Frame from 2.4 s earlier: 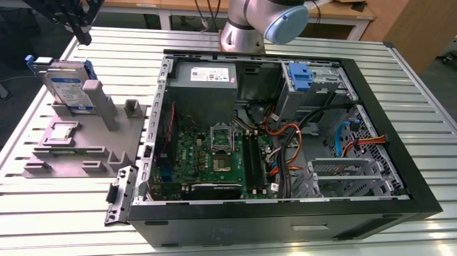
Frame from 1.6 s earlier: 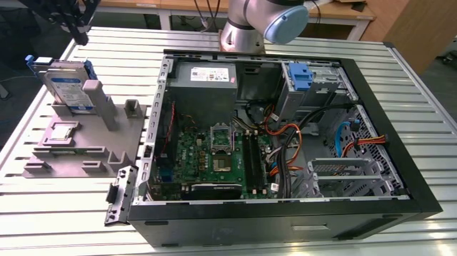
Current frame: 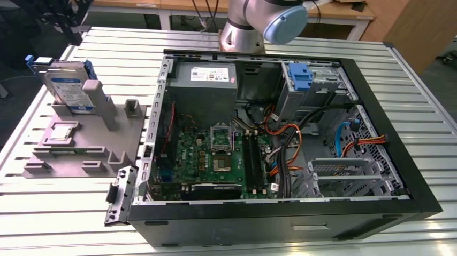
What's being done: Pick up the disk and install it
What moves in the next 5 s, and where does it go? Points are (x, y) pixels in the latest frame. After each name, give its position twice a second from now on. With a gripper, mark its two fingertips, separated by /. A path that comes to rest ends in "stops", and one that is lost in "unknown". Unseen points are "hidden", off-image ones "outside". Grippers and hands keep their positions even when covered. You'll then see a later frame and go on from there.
gripper: (77, 44)/(77, 44) (76, 44)/(76, 44) (77, 44)/(77, 44) (78, 44)/(78, 44) (79, 44)/(79, 44) (79, 44)/(79, 44) (77, 44)/(77, 44) (67, 44)/(67, 44) (59, 43)/(59, 43) (55, 43)/(54, 43) (48, 44)/(48, 44)

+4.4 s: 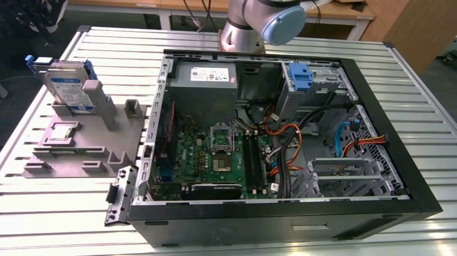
gripper: (55, 43)/(55, 43) (50, 44)/(50, 44) (41, 45)/(41, 45) (35, 45)/(35, 45) stops

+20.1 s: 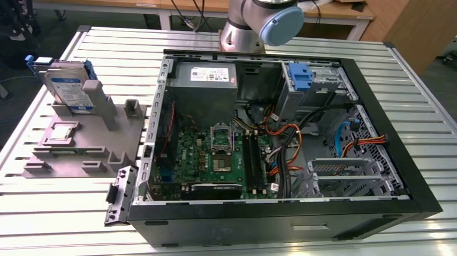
gripper: (32, 50)/(32, 50) (32, 50)/(32, 50) (33, 49)/(31, 51) (37, 47)/(29, 56) (41, 45)/(29, 60) (44, 47)/(30, 65) (47, 51)/(33, 69) (48, 54)/(35, 72) (50, 58)/(37, 76) (51, 61)/(40, 79) (53, 65)/(43, 83)

